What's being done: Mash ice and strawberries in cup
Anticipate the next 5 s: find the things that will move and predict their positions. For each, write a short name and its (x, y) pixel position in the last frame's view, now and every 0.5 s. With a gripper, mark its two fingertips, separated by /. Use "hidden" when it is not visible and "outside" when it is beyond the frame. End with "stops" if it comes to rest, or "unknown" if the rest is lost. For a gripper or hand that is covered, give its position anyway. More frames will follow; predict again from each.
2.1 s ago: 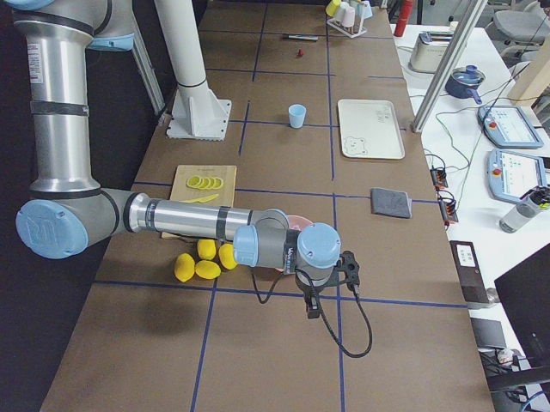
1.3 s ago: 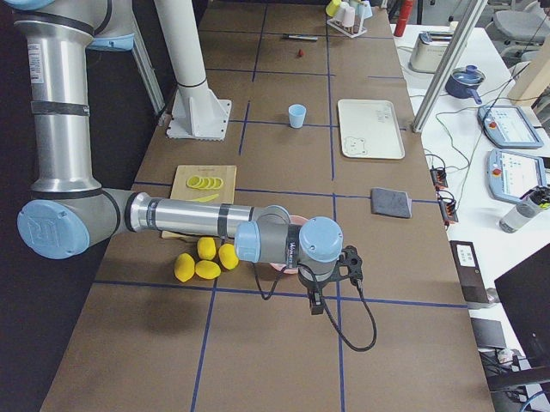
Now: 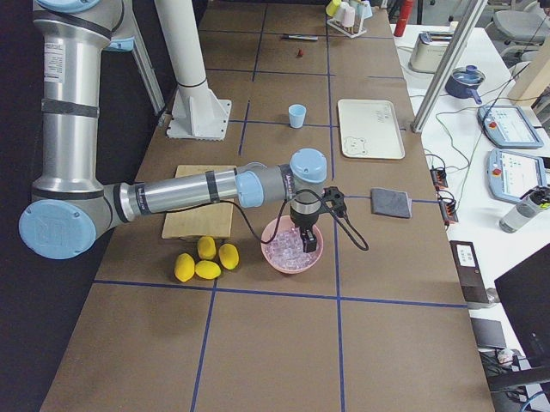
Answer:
clear ice cube: (290, 260) (290, 260) (290, 260) (290, 260) (290, 260) (290, 260) (290, 260) (290, 260) (291, 258) (291, 241) (295, 220)
robot's right gripper: (299, 229)/(307, 252) (295, 226)/(303, 245) (291, 236)/(299, 252) (287, 238)/(295, 253) (284, 245)/(292, 259) (283, 246)/(290, 261) (281, 249)/(287, 262) (280, 249)/(287, 263) (282, 251)/(286, 261) (286, 248)/(288, 253) (288, 219)/(290, 224)

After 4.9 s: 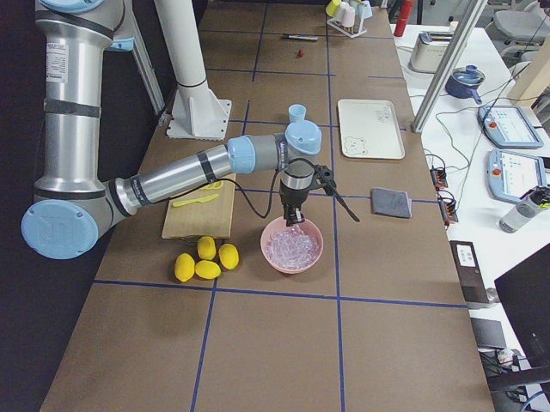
clear ice cube: (292, 226) (312, 183) (314, 158) (299, 122) (293, 107) (293, 108) (294, 108) hidden hidden hidden hidden
robot's right gripper: (286, 223)/(289, 228) (308, 187)/(310, 192) (309, 135)/(309, 140) (295, 109)/(295, 112) (294, 102)/(293, 105) (294, 104)/(294, 107) (294, 105)/(294, 108) (294, 104)/(294, 108) (295, 98)/(293, 110) (295, 97)/(293, 109) (299, 91)/(297, 104)

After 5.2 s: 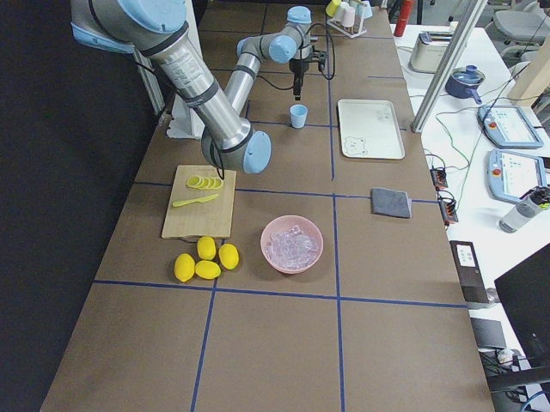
robot's right gripper: (300, 87)/(298, 101) (298, 96)/(294, 112) (286, 134)/(286, 153) (284, 176)/(286, 198) (285, 202)/(288, 224) (286, 217)/(287, 238) (283, 227)/(284, 244) (281, 230)/(282, 247) (281, 233)/(281, 249) stops

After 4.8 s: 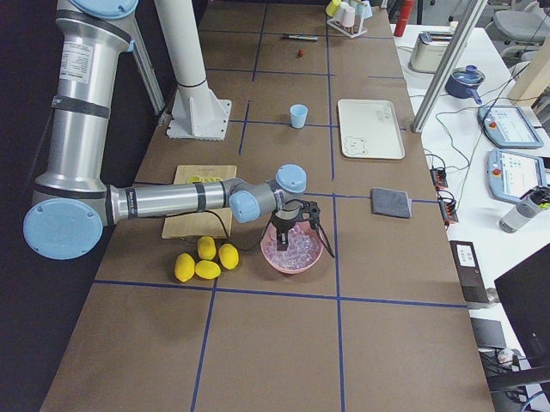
clear ice cube: (283, 251) (282, 250) (283, 239) (287, 221) (291, 203) (293, 172) (295, 140) (297, 108) (296, 107) hidden hidden
robot's right gripper: (279, 233)/(280, 249) (277, 233)/(278, 249) (278, 236)/(279, 245) (281, 230)/(281, 236) (293, 194)/(293, 200) (307, 139)/(308, 143) (301, 107)/(301, 110) (298, 104)/(297, 107) stops

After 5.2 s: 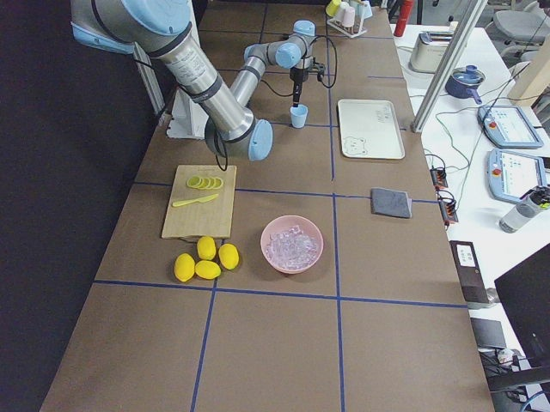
robot's right gripper: (296, 101)/(295, 107) (296, 100)/(295, 107) (300, 92)/(298, 105) (308, 98)/(307, 113) (310, 130)/(310, 148) (303, 170)/(307, 191) (296, 202)/(300, 225) (296, 224)/(300, 248) (298, 228)/(302, 252) (298, 231)/(303, 252) (296, 235)/(300, 253)

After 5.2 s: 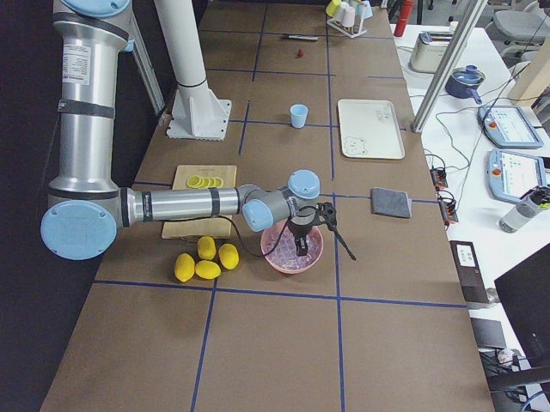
clear ice cube: (302, 256) (302, 256) (302, 256) (299, 246) (298, 236) (304, 199) (303, 167) (298, 138) (294, 110) (294, 104) (295, 103)
robot's right gripper: (296, 236)/(300, 254) (296, 236)/(299, 254) (295, 238)/(298, 254) (295, 244)/(296, 249) (294, 231)/(295, 236) (303, 187)/(304, 192) (301, 134)/(301, 139) (295, 108)/(295, 112) (293, 102)/(293, 105) stops

